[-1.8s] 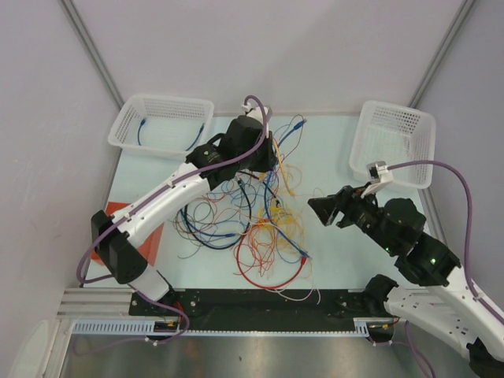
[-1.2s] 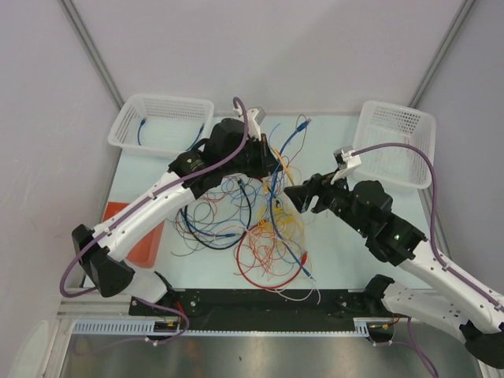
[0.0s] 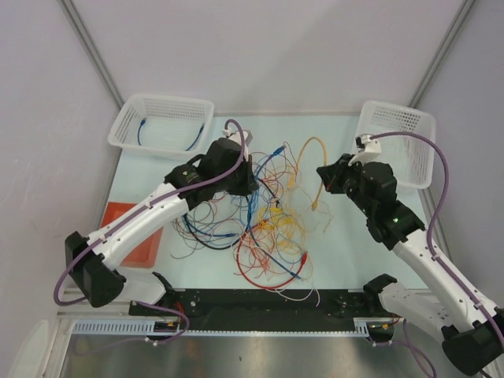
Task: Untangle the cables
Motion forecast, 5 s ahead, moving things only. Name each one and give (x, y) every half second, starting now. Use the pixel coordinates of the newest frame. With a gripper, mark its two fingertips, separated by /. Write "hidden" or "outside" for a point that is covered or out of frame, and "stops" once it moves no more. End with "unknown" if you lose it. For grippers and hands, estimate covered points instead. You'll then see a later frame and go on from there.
thick blue cable: (265, 215) (253, 188) (247, 185) (250, 182) (252, 183) (255, 187) (256, 196) (254, 207) (253, 219) stops
thick yellow cable: (311, 167) (308, 170) (316, 151) (304, 185) (296, 202) stops
thin blue wire: (260, 183) (250, 175) (243, 177) (246, 175) (248, 175) (250, 177) (257, 176) (273, 170) (290, 163) (311, 192) (309, 197)
robot's left gripper: (256, 186)/(256, 186) (247, 156)/(247, 156) (233, 160)/(233, 160) (237, 156)/(237, 156) (246, 160)/(246, 160) (248, 164)/(248, 164) (241, 168)/(251, 169) (235, 178)/(251, 179) (244, 182)/(263, 189) (258, 175)/(273, 183) (279, 183)/(291, 194)
robot's right gripper: (321, 168)/(321, 168) (312, 183)/(312, 183) (330, 160)/(330, 160) (301, 176)/(320, 173) (254, 186)/(268, 178) (236, 185)/(245, 180) (262, 176)/(262, 176) (306, 170)/(306, 170) (305, 170)/(305, 170) (300, 172)/(300, 172) (301, 173)/(301, 173)

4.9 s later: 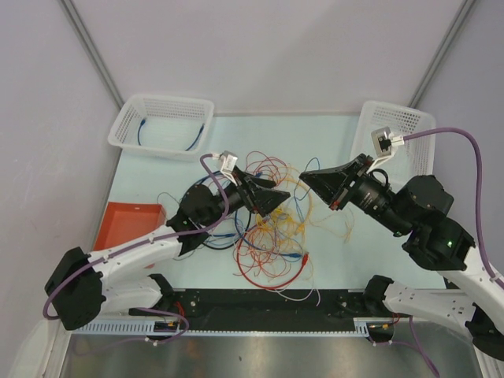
thin blue wire: (304, 193) (321, 207) (313, 197) (304, 184) (286, 193) (240, 174) (196, 136) (185, 112) (181, 125) (180, 132) (180, 132)
robot's left gripper: (276, 183)/(289, 193) (287, 187)/(297, 197) (303, 192)/(310, 202) (314, 198)/(314, 198) (297, 194)/(297, 194) (249, 156)/(249, 156) (186, 104)/(186, 104) (174, 76)/(174, 76) (161, 96)/(181, 80) (193, 157)/(213, 144) (219, 196)/(242, 187)
robot's right gripper: (301, 173)/(301, 173) (299, 174)/(299, 174) (297, 175)/(297, 175) (294, 178)/(294, 178) (307, 176)/(307, 176) (301, 182)/(318, 173) (300, 182)/(318, 174) (290, 188)/(311, 180) (295, 183)/(316, 177) (303, 195)/(325, 191) (300, 203)/(323, 201)

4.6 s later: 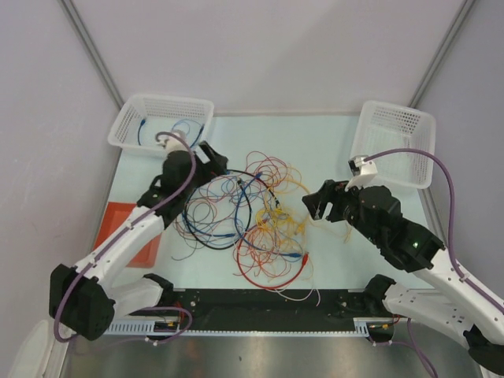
thick blue cable: (253, 220) (253, 220) (253, 220) (260, 199) (221, 198) (212, 189) (209, 185) (209, 184) (208, 178) (211, 181) (224, 180)
thick black cable: (227, 206) (227, 206) (227, 206) (227, 206) (227, 206) (227, 206) (227, 206) (227, 206) (227, 206) (228, 208) (239, 195)
thick blue cable: (202, 206) (202, 206) (202, 206) (202, 206) (201, 209) (201, 209) (201, 209) (201, 209) (201, 208) (205, 211) (211, 214)
thick red cable: (265, 262) (265, 262) (265, 262) (267, 262) (267, 262) (267, 262) (267, 262) (267, 262) (267, 262) (269, 263) (283, 264)
robot's left gripper: (203, 170)/(225, 158) (224, 203)/(246, 195) (235, 220)/(249, 217) (245, 193)/(245, 193) (219, 143)/(221, 143) (206, 162)/(229, 164) (184, 185)/(203, 179) (191, 183)/(208, 177) (189, 186)/(203, 181) (193, 193)/(201, 190) (206, 182)/(206, 182)
robot's right gripper: (304, 197)/(326, 194) (298, 205)/(321, 203) (299, 209)/(321, 206) stops

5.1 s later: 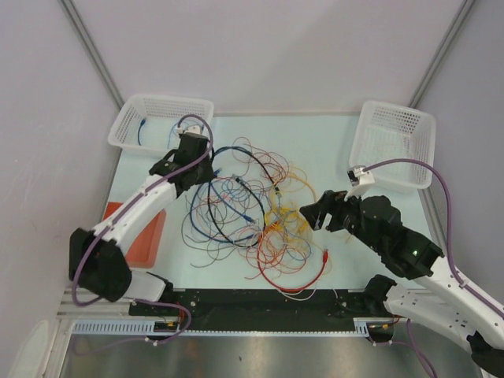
thick blue cable: (225, 180) (242, 153) (220, 137) (179, 126) (171, 122) (183, 134) (182, 138) stops
thick black cable: (240, 193) (232, 201) stops
robot's left gripper: (210, 175)/(210, 175) (223, 152)/(223, 152) (201, 138)/(201, 138) (159, 135)/(159, 135) (158, 125)/(158, 125) (154, 123)/(157, 105) (166, 140)/(175, 124) (206, 214)/(225, 208) (206, 235)/(232, 231) (223, 226)/(249, 225) (270, 200)/(296, 205)
robot's right gripper: (302, 208)/(322, 204) (298, 204)/(316, 199) (294, 202)/(310, 196) (299, 200)/(317, 195) (297, 195)/(315, 192) (295, 196)/(313, 192) (308, 202)/(325, 198) (308, 209)/(326, 205) (303, 213)/(321, 209) stops

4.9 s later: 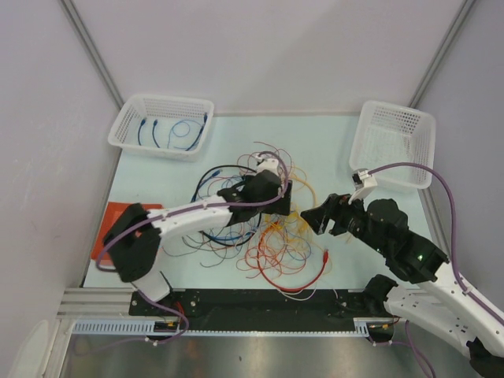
thick yellow cable: (299, 199) (310, 196) (313, 188) (315, 155) (315, 157) (314, 161) (312, 167) (313, 188) (313, 199) stops
thin blue wire: (286, 232) (288, 229) (279, 197) (277, 176) (273, 176) (272, 179) (272, 182) (284, 188) (290, 186) (288, 184) (280, 182)
robot's left gripper: (263, 201)/(288, 205) (273, 210)/(288, 213) (277, 191)/(277, 191) (271, 150)/(271, 150) (271, 161)/(271, 161) (270, 164)/(270, 164) (269, 166)/(269, 166) (240, 162)/(265, 162) (233, 169)/(254, 173) (267, 197)/(283, 215) (271, 179)/(291, 199)
robot's right gripper: (302, 213)/(321, 209) (305, 211)/(324, 208) (309, 209)/(327, 205) (305, 194)/(323, 188) (283, 183)/(296, 178) (272, 179)/(283, 176) (274, 165)/(275, 165) (290, 168)/(290, 168) (298, 162)/(298, 162) (295, 159)/(295, 159) (289, 161)/(289, 161)

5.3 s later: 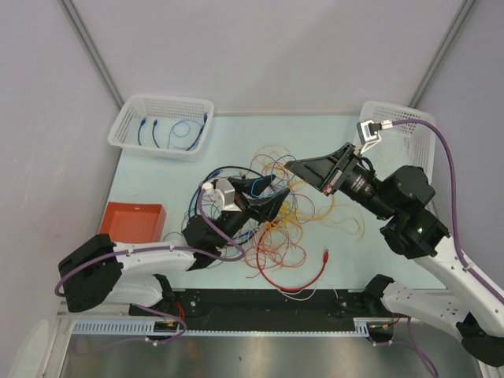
thin blue wire: (275, 180) (273, 181) (241, 158) (208, 135) (187, 108) (177, 106) (177, 123) hidden (178, 134) stops
robot's left gripper: (275, 176)/(288, 188) (286, 179)/(286, 179) (269, 165)/(269, 165) (198, 109)/(198, 109) (163, 66)/(163, 66) (152, 75)/(152, 75) (143, 98)/(160, 78) (169, 127)/(189, 108) (247, 181)/(270, 175) (268, 203)/(292, 199) (265, 212)/(278, 209)
robot's right gripper: (288, 162)/(288, 162) (288, 164)/(288, 164) (305, 167)/(313, 167) (312, 169)/(329, 170) (313, 171)/(336, 170) (306, 182)/(331, 180) (301, 183)/(326, 182) (303, 185)/(327, 185) (294, 200)/(318, 201) (299, 203)/(323, 204) (300, 208)/(325, 208)

